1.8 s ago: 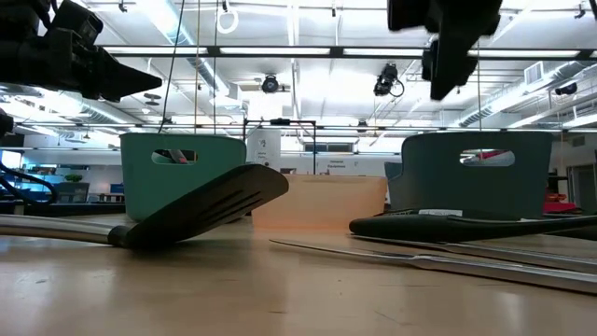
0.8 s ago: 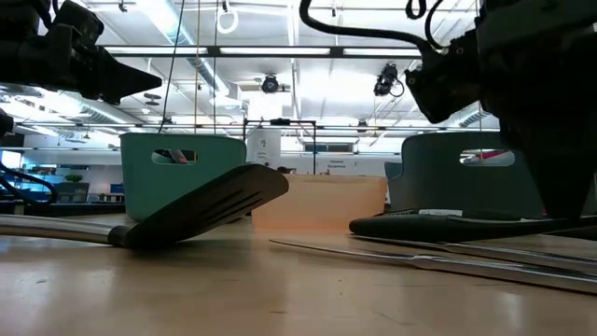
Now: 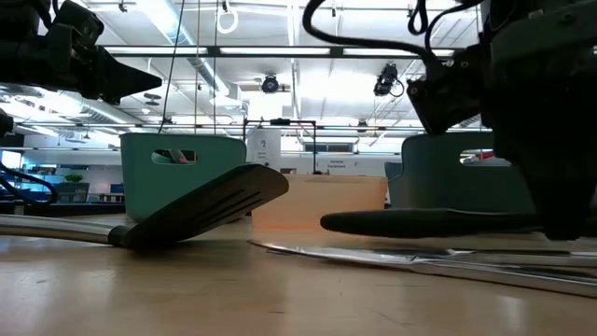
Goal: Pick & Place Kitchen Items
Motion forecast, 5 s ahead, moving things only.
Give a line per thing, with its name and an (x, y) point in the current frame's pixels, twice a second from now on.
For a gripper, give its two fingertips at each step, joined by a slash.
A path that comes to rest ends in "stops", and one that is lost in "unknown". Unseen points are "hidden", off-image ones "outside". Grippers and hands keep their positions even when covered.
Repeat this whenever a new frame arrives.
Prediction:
black serving spoon: (476, 222) (448, 115) (482, 56) (507, 38) (507, 48) (484, 43) (454, 88) (424, 132) (421, 150) (425, 161) (429, 172)
robot's right gripper: (565, 232)/(562, 233) (476, 122)/(476, 129) outside outside outside/(485, 2) outside (420, 81)/(422, 84) (414, 140)/(418, 141) (418, 164)/(422, 165) (408, 160)/(417, 162) (399, 64)/(402, 71)

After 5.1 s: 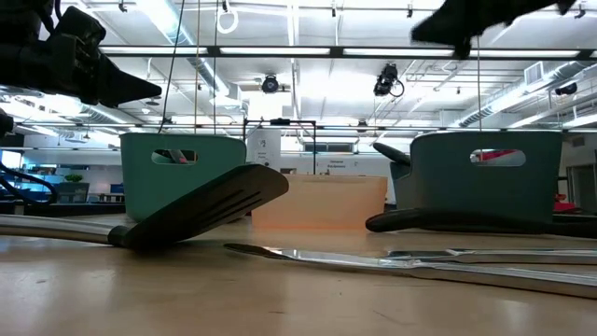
black slotted spatula: (117, 227) (117, 227) (117, 227) (117, 227) (117, 227) (117, 227) (117, 227) (122, 188) (127, 150) (124, 77) (79, 37)
robot's left gripper: (160, 92)/(159, 92) (160, 92)/(160, 92) (160, 93)/(160, 92) (159, 79)/(159, 78) (168, 74)/(167, 73) (87, 131)/(57, 118) (42, 206)/outside (50, 236)/outside (20, 236)/outside (91, 110)/(70, 107) (111, 3)/outside
robot's right gripper: (412, 30)/(412, 37) outside (474, 35)/(474, 35) (475, 61)/(475, 61) stops

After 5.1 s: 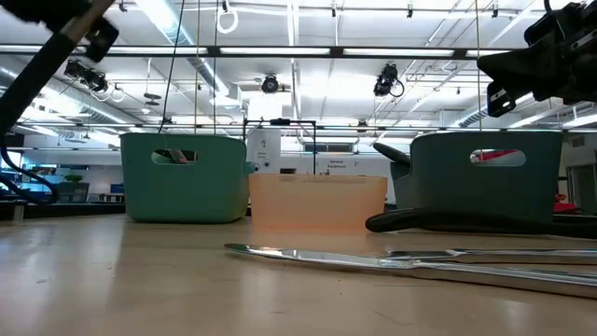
black slotted spatula: (70, 37) (97, 22) (166, 10) (194, 77) (173, 126) (180, 157) (186, 171) stops
robot's left gripper: (102, 21)/(89, 10) outside (187, 2)/(187, 7) (181, 73)/(177, 77) (172, 115)/(165, 118) (166, 147)/(158, 150) (173, 148)/(162, 153) (183, 113)/(173, 121) (195, 83)/(193, 82) (195, 134)/(182, 134) (187, 181)/(177, 184)

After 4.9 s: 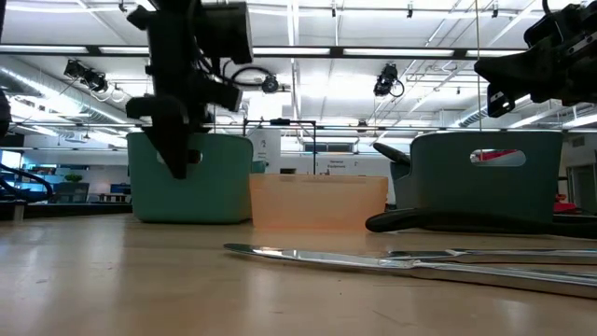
black slotted spatula: (189, 174) (188, 174) (177, 175) stops
green plastic basket: (193, 177) (191, 177) (180, 178) stops
robot's left gripper: (192, 173)/(180, 178) (179, 185)/(179, 185) (165, 190)/(164, 190) (168, 181)/(162, 182) (171, 87)/(159, 83) (167, 20)/(167, 20) (154, 62)/(154, 62) (151, 68)/(150, 67) stops
robot's right gripper: (475, 68)/(475, 68) (475, 68)/(475, 68) (475, 68)/(475, 68) (475, 68)/(475, 68) (475, 69)/(475, 69) (475, 69)/(475, 69) (475, 68)/(475, 69) (467, 46)/(467, 46) (429, 35)/(428, 37) (430, 39)/(427, 46) (487, 87)/(462, 112)

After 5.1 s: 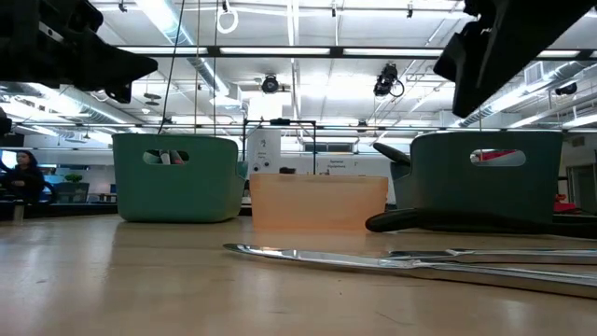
silver table knife: (452, 255) (452, 255) (448, 254) (443, 254) (422, 250) (376, 241) (372, 241) (371, 241) (371, 243) (374, 243) (384, 243)
robot's left gripper: (156, 67)/(155, 66) (156, 67)/(155, 66) (156, 69)/(154, 68) (156, 70)/(154, 69) (155, 69)/(154, 68) (156, 66)/(155, 66) (204, 88)/(204, 88) (246, 202)/(246, 202) (244, 235)/(244, 235) (236, 247)/(236, 247) (236, 269)/(236, 269)
robot's right gripper: (488, 88)/(462, 112) (548, 219)/(505, 222) outside/(568, 254) (584, 291)/(562, 283) (542, 282)/(524, 274) (480, 269)/(470, 261) (482, 270)/(470, 262) (486, 272)/(474, 264) (488, 273)/(476, 265) (507, 274)/(487, 264) (535, 278)/(508, 266)

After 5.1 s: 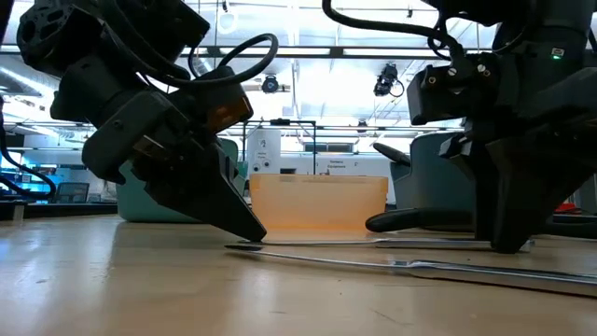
silver table knife: (386, 243) (387, 242) (403, 231) (398, 126) hidden hidden hidden hidden (328, 98) (306, 162) (311, 174)
robot's left gripper: (236, 269)/(236, 269) (236, 269)/(236, 269) (236, 183)/(235, 183) (193, 39)/(192, 39) (168, 68)/(167, 67) stops
robot's right gripper: (543, 279)/(516, 268) (539, 277)/(524, 271) (528, 234)/(514, 231) (495, 158)/(484, 160) outside outside (500, 12)/(493, 22) outside/(432, 7) (357, 109)/(360, 114) (336, 164)/(343, 168) (339, 175)/(346, 179)

